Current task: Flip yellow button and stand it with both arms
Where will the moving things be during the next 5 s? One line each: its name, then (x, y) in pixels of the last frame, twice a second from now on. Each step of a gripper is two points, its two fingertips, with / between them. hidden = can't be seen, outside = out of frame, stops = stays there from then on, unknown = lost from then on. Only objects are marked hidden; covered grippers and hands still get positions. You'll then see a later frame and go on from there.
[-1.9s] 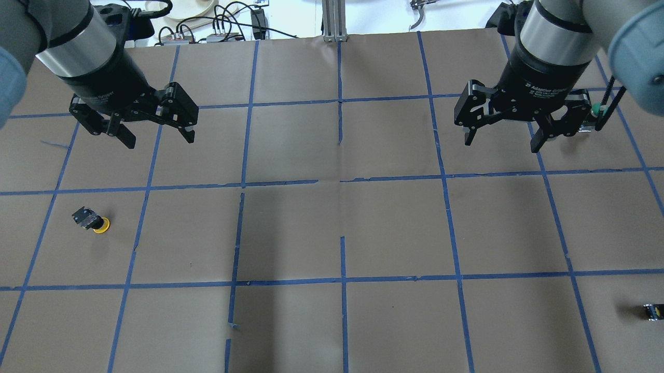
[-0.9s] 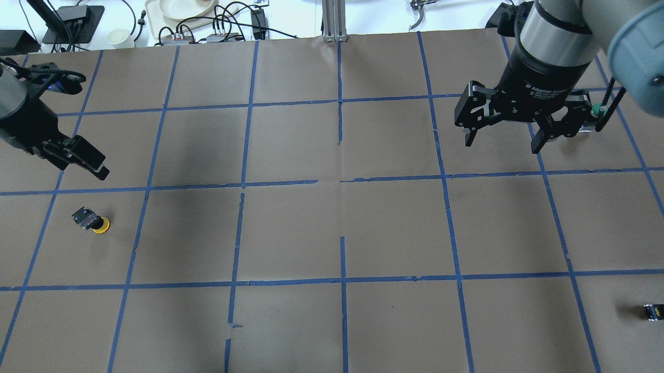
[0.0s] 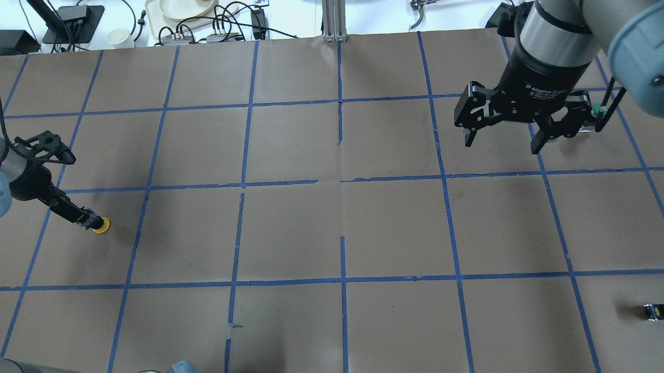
yellow push button: (91, 221) (91, 220) (92, 213) (129, 199) (221, 187) (300, 153) (337, 121) (343, 103) stops
robot's left gripper: (63, 197)/(85, 218) (73, 204)/(91, 225) (81, 208)/(88, 217) (110, 191)/(117, 199) (204, 183)/(212, 187) (295, 162)/(303, 156) (327, 121)/(329, 108) (333, 113)/(332, 98) stops
robot's right gripper: (470, 142)/(531, 149) (470, 143)/(531, 150) (471, 143)/(532, 150) (471, 143)/(532, 150) (471, 144)/(532, 151) (471, 144)/(532, 151) (471, 144)/(533, 151) (472, 144)/(533, 151) (471, 144)/(533, 151) (428, 130)/(482, 151) (421, 81)/(463, 124)

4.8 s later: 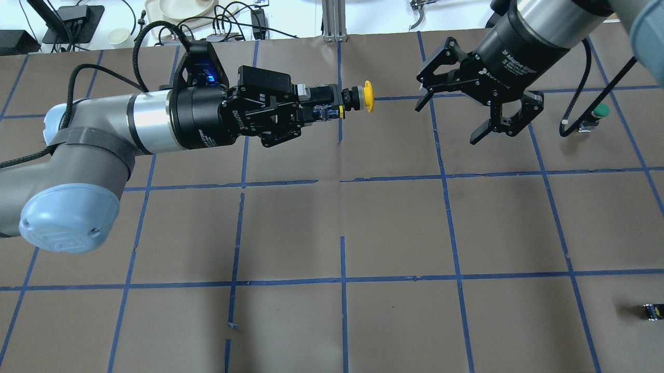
yellow push button: (343, 102) (343, 102) (343, 102) (343, 102) (343, 101) (342, 99) (359, 84) (449, 112) (534, 155) (597, 171) (619, 195)
robot's left gripper: (334, 111)/(333, 96) (334, 111)/(333, 96) (334, 110)/(333, 95) (334, 110)/(333, 96) (334, 111)/(333, 96) (334, 111)/(333, 96) (327, 121)/(325, 83) (314, 151)/(325, 121) (266, 163)/(291, 144) (183, 149)/(223, 142) (154, 140)/(203, 136)
robot's right gripper: (420, 107)/(469, 139) (410, 47)/(438, 105) (368, 59)/(391, 119) (356, 60)/(378, 123) (355, 63)/(376, 122) (354, 82)/(364, 110) (371, 70)/(380, 97) (455, 90)/(470, 111) (532, 135)/(554, 143) (589, 153)/(611, 150) (617, 183)/(637, 176)

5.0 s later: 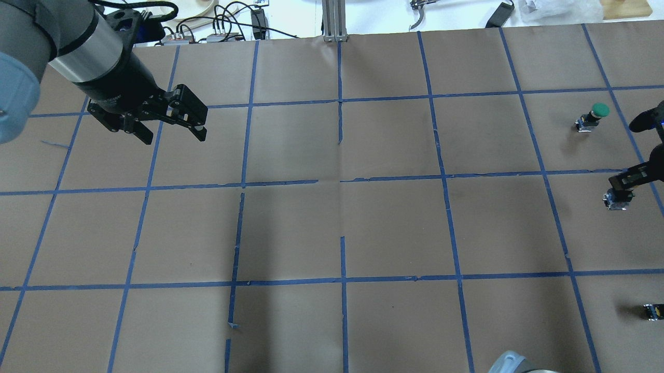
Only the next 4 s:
robot's left gripper: (154, 140)/(202, 137) (145, 141)/(196, 140) (139, 144)/(192, 140) (138, 147)/(191, 143) (136, 146)/(189, 142) (134, 148)/(188, 145) stops
robot's right gripper: (617, 181)/(636, 174) (624, 187)/(641, 179) (619, 188)/(635, 180) (617, 194)/(650, 177) (635, 179)/outside (642, 137)/outside (578, 128)/(636, 123) (513, 148)/(574, 146) (488, 164)/(550, 162)

